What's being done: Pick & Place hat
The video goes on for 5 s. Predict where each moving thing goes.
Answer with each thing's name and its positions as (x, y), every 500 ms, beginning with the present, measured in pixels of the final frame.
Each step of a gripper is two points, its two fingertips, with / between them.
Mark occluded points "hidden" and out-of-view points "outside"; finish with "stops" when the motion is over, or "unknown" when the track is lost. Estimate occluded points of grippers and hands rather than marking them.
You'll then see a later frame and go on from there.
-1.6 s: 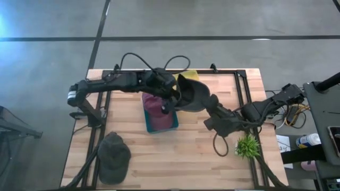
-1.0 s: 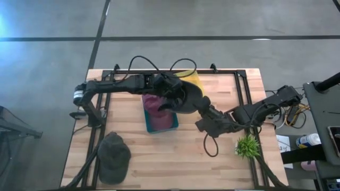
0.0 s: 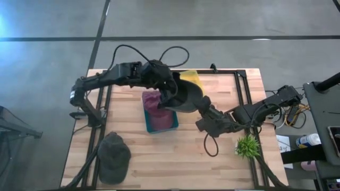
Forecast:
black baseball cap: (182, 94) (179, 97) (176, 100) (176, 94) (177, 93) (177, 99) (173, 102) (172, 102) stops
robot's left gripper: (171, 81)/(173, 85) (180, 89)/(182, 93) (176, 82)/(178, 87) (150, 77)/(151, 82) (149, 81)/(151, 85) (179, 96)/(180, 100) (171, 98)/(173, 102) (172, 95)/(174, 100) (171, 96)/(174, 101) (161, 98)/(164, 104) (155, 91)/(157, 98)
robot's right gripper: (194, 102)/(194, 102) (190, 104)/(190, 104) (189, 104)/(189, 104) (190, 102)/(190, 102) (194, 103)/(194, 103) (192, 105)/(192, 105) (183, 108)/(183, 108) stops

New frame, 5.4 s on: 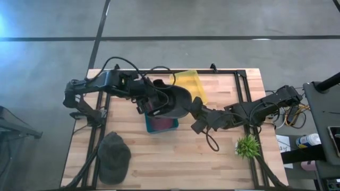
black baseball cap: (169, 101) (172, 99) (176, 90) (180, 82) (182, 83) (184, 86) (183, 89) (184, 91) (185, 95) stops
robot's left gripper: (145, 90)/(148, 97) (157, 94)/(159, 101) (151, 79)/(154, 86) (148, 75)/(151, 82) (148, 78)/(150, 85) (155, 82)/(157, 88) (157, 84)/(159, 90) (160, 83)/(162, 89) (159, 83)/(161, 89) (159, 79)/(162, 85) (150, 83)/(152, 89)
robot's right gripper: (183, 106)/(183, 106) (185, 106)/(185, 106) (187, 104)/(187, 104) (193, 94)/(193, 94) (195, 97)/(195, 97) (195, 94)/(195, 94) (184, 100)/(185, 100) (183, 106)/(187, 107) (189, 115)/(193, 113) (202, 101)/(205, 97) (193, 89)/(196, 86)

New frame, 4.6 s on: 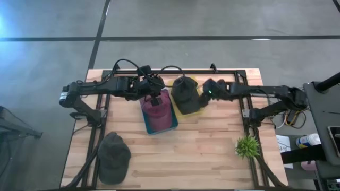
dark grey baseball cap: (114, 158) (114, 158) (114, 158) (114, 158) (114, 158) (114, 160) (114, 160) (118, 161) (138, 157) (167, 138) (175, 139)
robot's left gripper: (159, 78)/(161, 85) (145, 85)/(148, 91) (132, 102)/(134, 108) (122, 125)/(122, 130) (114, 131)/(113, 136) (111, 142)/(108, 148) (112, 143)/(111, 149) (116, 152)/(115, 153) (130, 158)/(130, 158) (165, 134)/(164, 135) (175, 137)/(174, 137)
robot's right gripper: (202, 95)/(206, 92) (192, 91)/(194, 89) (196, 88)/(197, 84) (192, 94)/(194, 90) (186, 120)/(187, 115) (190, 137)/(191, 132) (190, 138)/(192, 133) (190, 137)/(191, 133) (192, 143)/(193, 139) (203, 150)/(205, 147) (207, 155)/(209, 153)

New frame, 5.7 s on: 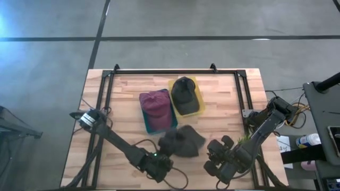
dark grey baseball cap: (185, 142) (186, 152) (184, 153) (184, 154) (184, 153) (183, 152) (186, 151) (190, 151) (192, 147) (188, 146) (185, 146)
robot's left gripper: (175, 149)/(175, 150) (175, 160)/(174, 163) (171, 166)/(170, 171) (182, 160)/(181, 164) (178, 158)/(177, 162) (181, 154)/(180, 158) (185, 152)/(184, 157) (177, 150)/(176, 155) (169, 144)/(169, 148) (173, 140)/(172, 145) (154, 138)/(154, 143)
robot's right gripper: (208, 154)/(209, 151) (202, 160)/(205, 155) (196, 154)/(200, 149) (198, 153)/(202, 148) (199, 151)/(203, 146) (196, 154)/(199, 148) (187, 159)/(190, 152) (189, 161)/(192, 155) (194, 158)/(197, 151) (185, 167)/(186, 159) (175, 165)/(175, 157)

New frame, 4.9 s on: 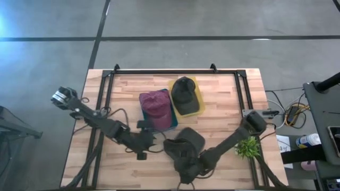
dark grey baseball cap: (185, 146) (184, 147) (184, 143) (187, 124) (192, 95) (190, 95) (187, 95) stops
robot's left gripper: (157, 139)/(157, 144) (149, 137)/(148, 142) (149, 135)/(149, 140) (150, 128)/(151, 133) (153, 112)/(155, 117) (157, 92)/(159, 96) (155, 86)/(158, 89) (166, 78)/(168, 82) (178, 69)/(179, 72) (174, 69)/(175, 72) (168, 77)/(169, 79)
robot's right gripper: (176, 167)/(176, 158) (172, 160)/(175, 153) (172, 158)/(172, 158) (186, 113)/(186, 113) (187, 98)/(187, 98) (190, 89)/(190, 89) (181, 89)/(181, 89) (181, 91)/(180, 89) (178, 87)/(178, 83) (192, 81)/(194, 78) (195, 89)/(196, 87)

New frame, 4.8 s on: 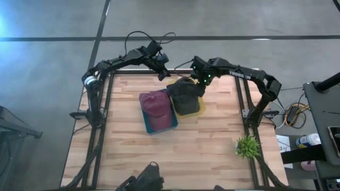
dark grey baseball cap: (185, 96) (187, 96) (186, 97) (186, 96) (187, 95) (187, 96) (187, 96) (187, 96) (186, 95) (186, 95) (194, 95)
maroon baseball cap: (157, 110) (157, 110) (156, 110) (156, 110) (156, 110) (156, 110) (156, 110) (156, 110) (156, 110) (156, 109) (166, 98)
teal tray: (159, 112) (159, 112) (159, 112) (159, 112) (159, 112) (159, 112) (159, 112) (159, 112) (159, 112) (158, 111) (165, 101)
yellow tray: (187, 97) (188, 97) (188, 98) (187, 98) (188, 98) (189, 97) (189, 97) (189, 97) (189, 97) (189, 96) (196, 96)
robot's left gripper: (169, 72)/(170, 75) (169, 83)/(170, 85) (178, 78)/(178, 81) (172, 68)/(173, 71) (171, 63)/(173, 67) (170, 66)/(172, 69) (170, 70)/(171, 74) (154, 114)/(155, 118) (158, 128)/(159, 132) (159, 130)/(160, 134) (161, 121)/(161, 121)
robot's right gripper: (199, 89)/(200, 86) (196, 91)/(197, 88) (193, 90)/(194, 88) (197, 85)/(198, 82) (198, 86)/(198, 84) (195, 91)/(195, 89) (203, 88)/(203, 85) (202, 110)/(201, 108) (199, 117)/(197, 112) (198, 118)/(196, 112) (194, 117)/(193, 113)

